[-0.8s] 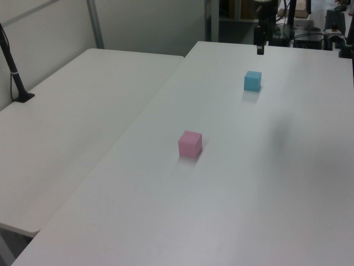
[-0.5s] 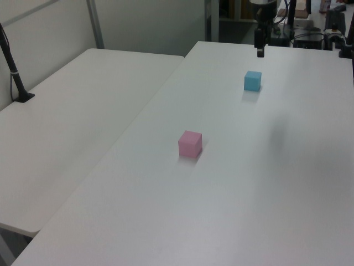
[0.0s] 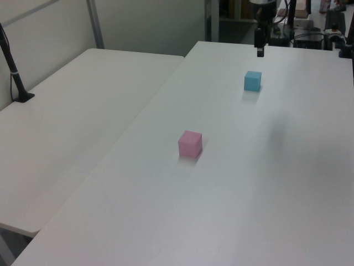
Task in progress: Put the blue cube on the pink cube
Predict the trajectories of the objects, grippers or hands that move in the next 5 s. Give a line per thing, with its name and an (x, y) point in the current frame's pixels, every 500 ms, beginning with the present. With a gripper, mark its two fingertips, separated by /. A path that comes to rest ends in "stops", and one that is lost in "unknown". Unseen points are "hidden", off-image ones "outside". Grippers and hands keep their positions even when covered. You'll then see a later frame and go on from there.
blue cube: (253, 81) (253, 81) (253, 81) (250, 77) (244, 73) (221, 73) (205, 101) (195, 119) (191, 126) stops
gripper: (267, 44)/(261, 57) (252, 61)/(246, 73) (257, 67)/(252, 79) (257, 76)/(253, 88) (250, 73)/(247, 80) (224, 75)/(220, 83) (205, 97)/(201, 106) (198, 120)/(193, 131) (196, 125)/(191, 136) (197, 122)/(188, 139) (222, 67)/(211, 81)

